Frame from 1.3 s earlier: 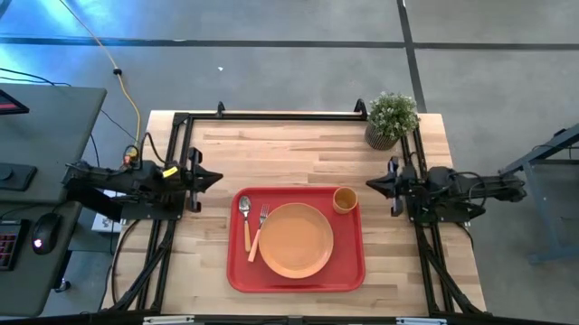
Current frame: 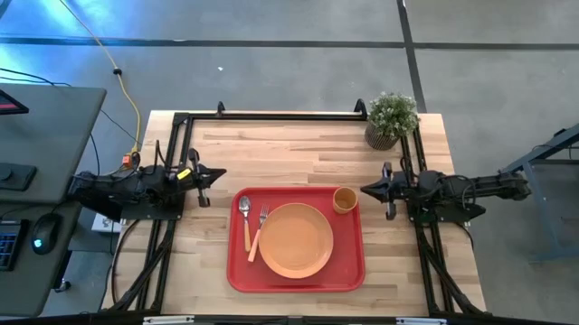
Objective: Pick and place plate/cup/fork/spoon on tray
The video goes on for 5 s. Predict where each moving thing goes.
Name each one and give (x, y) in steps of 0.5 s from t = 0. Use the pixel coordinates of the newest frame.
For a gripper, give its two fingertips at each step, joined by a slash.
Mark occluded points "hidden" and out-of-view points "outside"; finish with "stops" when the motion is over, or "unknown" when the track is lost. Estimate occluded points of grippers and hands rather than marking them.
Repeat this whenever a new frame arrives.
robot's left gripper: (226, 171)/(226, 171) (219, 159)/(219, 159) (222, 170)/(222, 170) (222, 170)/(222, 170) (204, 179)/(204, 179) (203, 166)/(203, 166) (224, 178)/(224, 178) (227, 181)/(227, 181) stops

